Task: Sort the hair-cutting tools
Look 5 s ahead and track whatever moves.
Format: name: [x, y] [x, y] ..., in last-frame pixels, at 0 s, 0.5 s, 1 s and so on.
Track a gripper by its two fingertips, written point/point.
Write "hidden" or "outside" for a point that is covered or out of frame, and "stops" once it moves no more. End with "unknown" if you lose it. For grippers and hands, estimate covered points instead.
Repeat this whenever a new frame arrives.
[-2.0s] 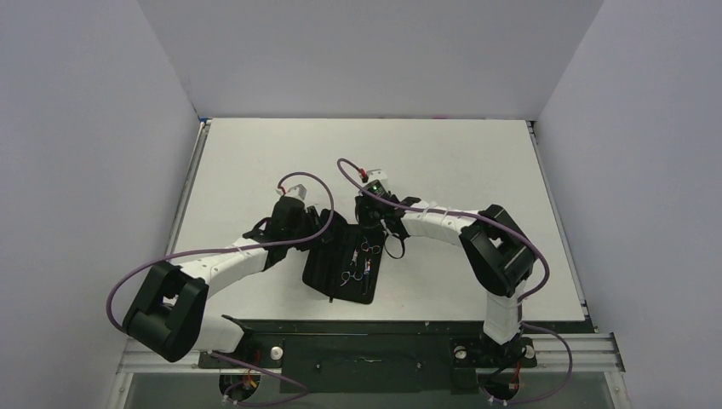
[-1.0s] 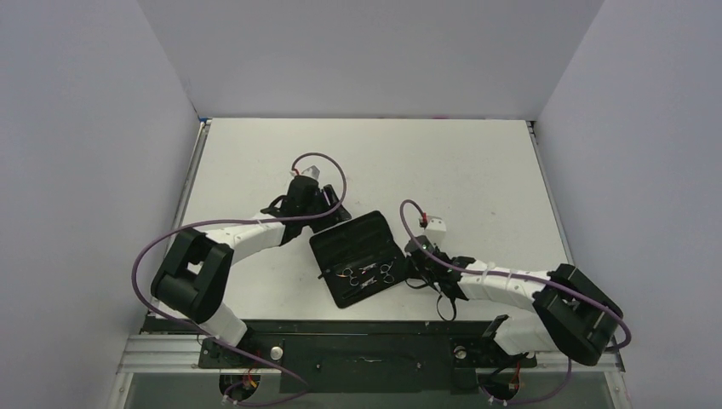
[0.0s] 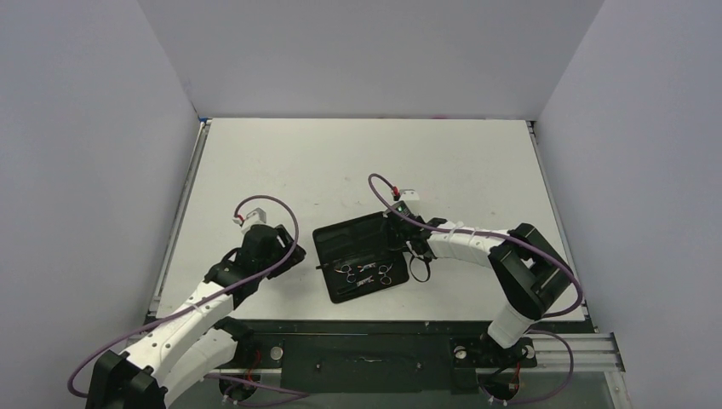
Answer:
left gripper: [306, 252]/[294, 266] [325, 261]/[319, 271] [358, 232]/[353, 242] [368, 235]/[361, 245] [362, 233]/[352, 244] [349, 228]/[335, 241] [337, 223]/[318, 238] [337, 219]/[317, 235] [336, 224]/[323, 235] [341, 232]/[333, 240] [350, 250]/[341, 259]
right gripper: [386, 237]/[389, 247] [400, 248]/[403, 258] [410, 253]/[410, 263] [411, 253]/[411, 263] [411, 253]/[411, 263] [411, 253]/[411, 263] [411, 252]/[411, 262] [405, 246]/[407, 256] [399, 240]/[402, 249] [394, 236]/[402, 247] [388, 239]/[402, 253]

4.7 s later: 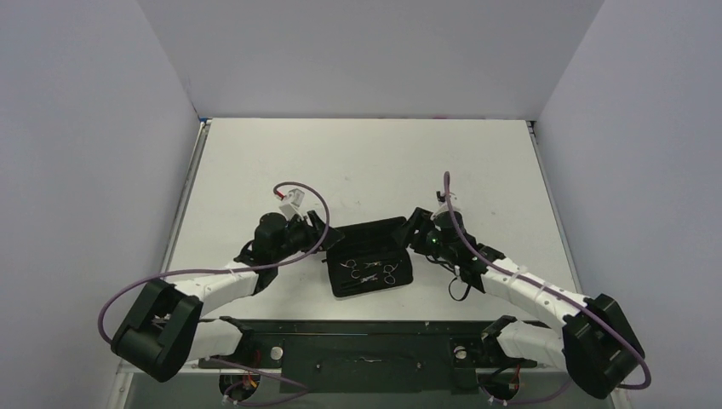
black zippered tool case: [369, 256] [377, 263] [386, 269] [386, 270] [386, 271] [386, 268] [388, 252] [388, 251] [390, 250] [391, 248] [393, 245]
silver hair scissors: [360, 267] [369, 274] [378, 282] hidden hidden hidden hidden hidden hidden hidden hidden
silver hair scissors: [380, 276] [389, 277] [398, 279] hidden hidden hidden hidden hidden hidden hidden hidden
left gripper: [345, 235]/[337, 243] [352, 257]/[342, 268] [359, 279]/[347, 292] [358, 277]/[345, 295] [358, 276]/[343, 298] [353, 274]/[339, 299] [339, 275]/[329, 296] [346, 278]/[335, 296] [349, 275]/[337, 294] [350, 270]/[338, 289] [353, 264]/[341, 280]
right gripper: [391, 235]/[402, 247] [386, 241]/[403, 256] [380, 246]/[404, 265] [383, 252]/[404, 269] [387, 258]/[404, 272] [389, 258]/[403, 270] [387, 238]/[400, 253] [377, 244]/[395, 255] [381, 250]/[398, 261] [381, 242]/[399, 256] [382, 234]/[400, 248]

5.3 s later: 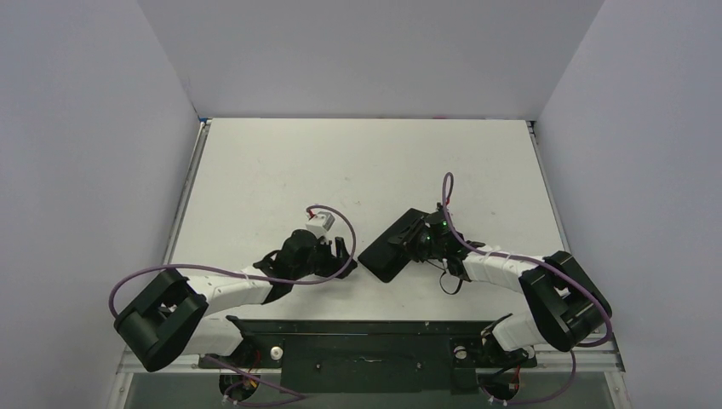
left gripper: [358, 263]/[344, 278] [359, 262]/[348, 274] [360, 261]/[353, 270] [363, 259]/[359, 265] [362, 260]/[359, 265] [362, 265]/[360, 269] [365, 270]/[361, 275] [367, 273]/[363, 277] [367, 278]/[364, 282] [366, 281]/[364, 284] [375, 286]/[372, 289]
right gripper: [388, 241]/[404, 252] [387, 239]/[403, 250] [387, 237]/[403, 248] [385, 234]/[402, 248] [386, 235]/[402, 248] [388, 238]/[403, 250] [389, 240]/[404, 253] [390, 241]/[405, 254] [399, 249]/[408, 259] stops

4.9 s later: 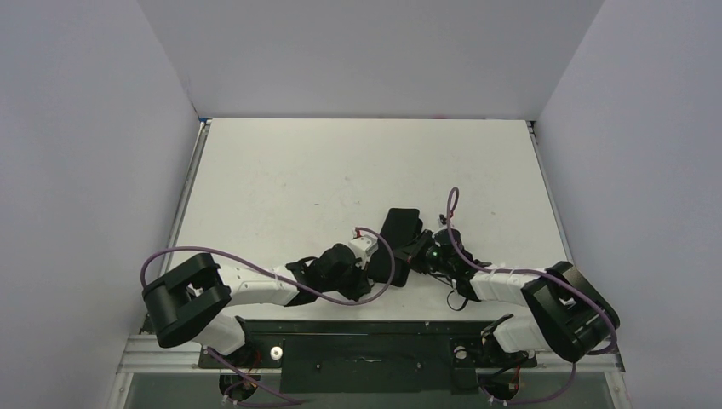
black zippered tool case: [396, 246] [395, 246] [396, 246] [403, 251] [407, 254] [407, 254] [407, 256] [406, 258] [406, 260] [402, 264] [390, 294]
left gripper: [372, 286]/[370, 289] [390, 287]/[388, 290] [405, 283]/[401, 287] [392, 280]/[385, 291] [385, 272]/[375, 287] [388, 261]/[377, 275] [387, 272]/[378, 285] [380, 275]/[371, 290] [390, 256]/[381, 270] [391, 261]/[381, 276] [379, 298]/[373, 315]
right gripper: [396, 253]/[408, 263] [400, 255]/[412, 266] [402, 256]/[413, 267] [409, 259]/[424, 267] [414, 259]/[430, 267] [418, 258]/[431, 266] [417, 275]/[417, 290] [418, 277]/[419, 293] [426, 256]/[427, 272] [420, 262]/[422, 275] [402, 289]/[409, 302]

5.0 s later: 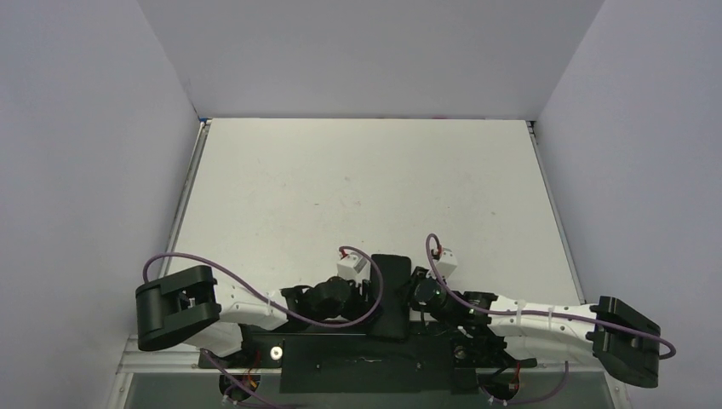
black zippered tool case: [389, 296] [387, 299] [380, 298] [373, 296] [374, 294] [373, 292] [376, 287] [366, 236] [360, 214] [364, 214] [370, 217]
left gripper: [378, 301]/[372, 319] [357, 325]/[344, 340] [359, 324]/[355, 336] [362, 323]/[366, 332] [365, 320]/[367, 329] [365, 318]/[367, 326] [370, 317]/[372, 325] [363, 278]/[367, 277] [353, 263]/[356, 260] [350, 265]/[353, 263] [352, 268]/[355, 266]
right gripper: [400, 291]/[408, 304] [392, 300]/[403, 315] [386, 303]/[398, 316] [381, 305]/[394, 317] [383, 304]/[395, 317] [384, 302]/[395, 316] [386, 301]/[396, 316] [386, 276]/[405, 296] [389, 235]/[419, 260] [391, 219]/[424, 244] [390, 213]/[420, 235]

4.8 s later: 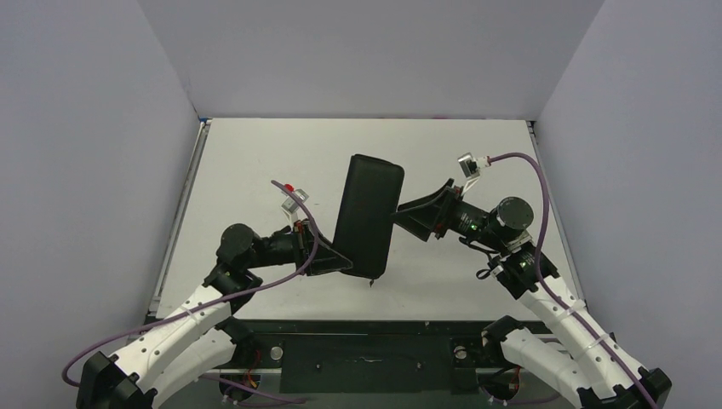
black zippered tool case: [368, 217] [373, 218] [380, 208] [389, 187] [396, 170] [395, 168] [391, 170] [385, 171] [370, 153] [366, 128] [375, 132]
left gripper: [351, 268]/[354, 266] [353, 269]/[358, 267] [351, 241]/[357, 257] [350, 224]/[358, 237] [348, 208]/[358, 219] [343, 195]/[355, 207] [347, 198]/[359, 207] [349, 201]/[358, 206] [343, 192]/[349, 191] [344, 178]/[350, 173] [352, 182]/[359, 178]
right gripper: [391, 216]/[425, 241] [386, 208]/[409, 223] [391, 202]/[402, 208] [404, 186]/[411, 193] [414, 172]/[419, 180] [413, 170]/[419, 178] [409, 173]/[415, 180] [404, 173]/[411, 181] [390, 186]/[405, 206] [357, 214]/[381, 249] [353, 211]/[374, 249]

